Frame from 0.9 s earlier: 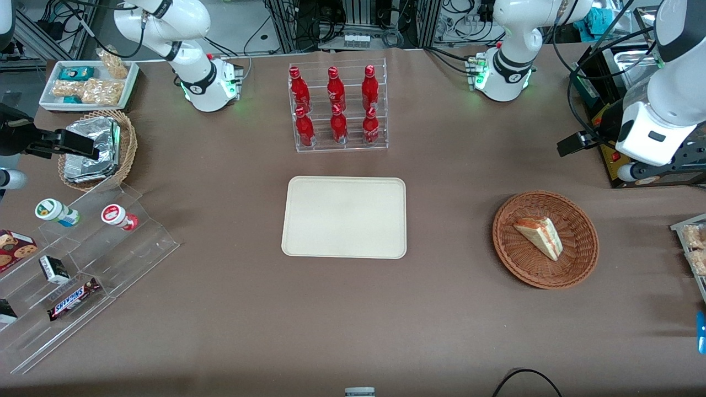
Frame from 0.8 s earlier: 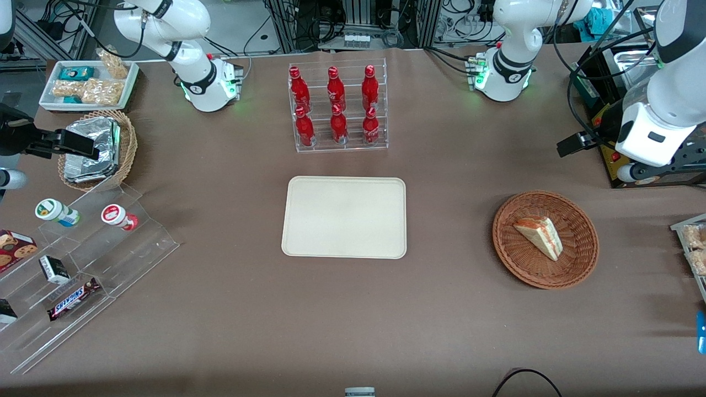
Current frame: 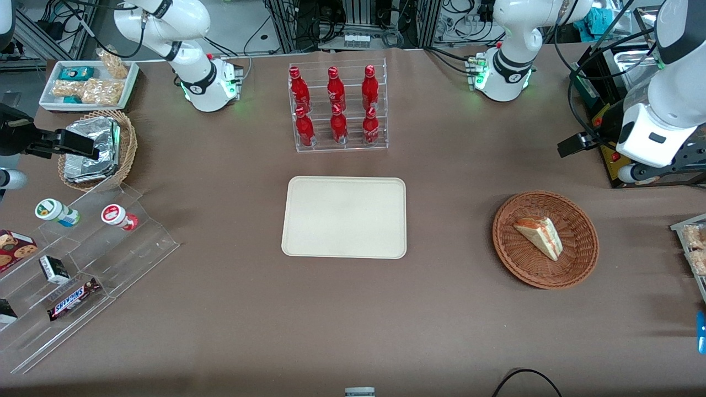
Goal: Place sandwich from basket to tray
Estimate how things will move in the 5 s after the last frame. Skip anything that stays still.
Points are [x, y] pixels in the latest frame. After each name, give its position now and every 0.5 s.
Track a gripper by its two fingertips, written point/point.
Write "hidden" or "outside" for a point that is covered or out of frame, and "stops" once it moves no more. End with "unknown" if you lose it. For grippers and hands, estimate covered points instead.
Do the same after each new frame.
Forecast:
triangular sandwich: [541, 236] [541, 236] [541, 236] [541, 236] [541, 236] [541, 236] [541, 236] [540, 235] [512, 225] [449, 213] [387, 202]
gripper: [562, 153]/[601, 138] [558, 154]/[596, 140] [547, 173]/[582, 159] [532, 202]/[561, 187] [535, 221]/[559, 205] [530, 230]/[552, 214] [528, 234]/[547, 219] [534, 230]/[539, 226] [517, 219]/[522, 216] [444, 200]/[450, 198] [365, 191]/[372, 189]

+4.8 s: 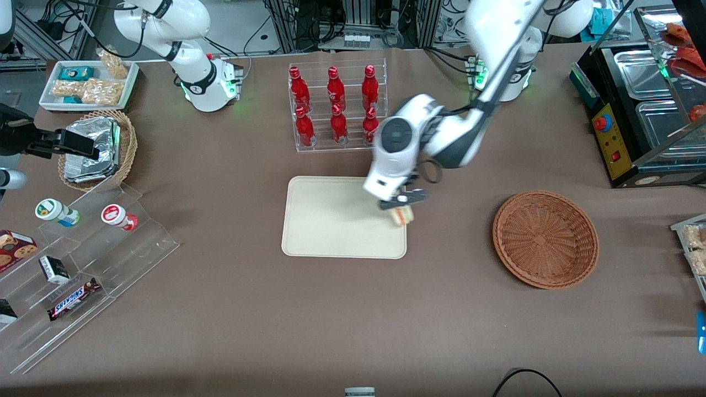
triangular sandwich: [398, 204] [365, 198] [348, 193] stops
gripper: [388, 190]/[395, 189] [347, 185]/[355, 183] [340, 180]/[349, 180] [340, 179]/[352, 179] [330, 182]/[356, 181] [348, 192]/[380, 185] [441, 191]/[476, 178] [524, 172]/[563, 159] [555, 167]/[597, 154] [567, 157]/[609, 143] [573, 157]/[614, 142]

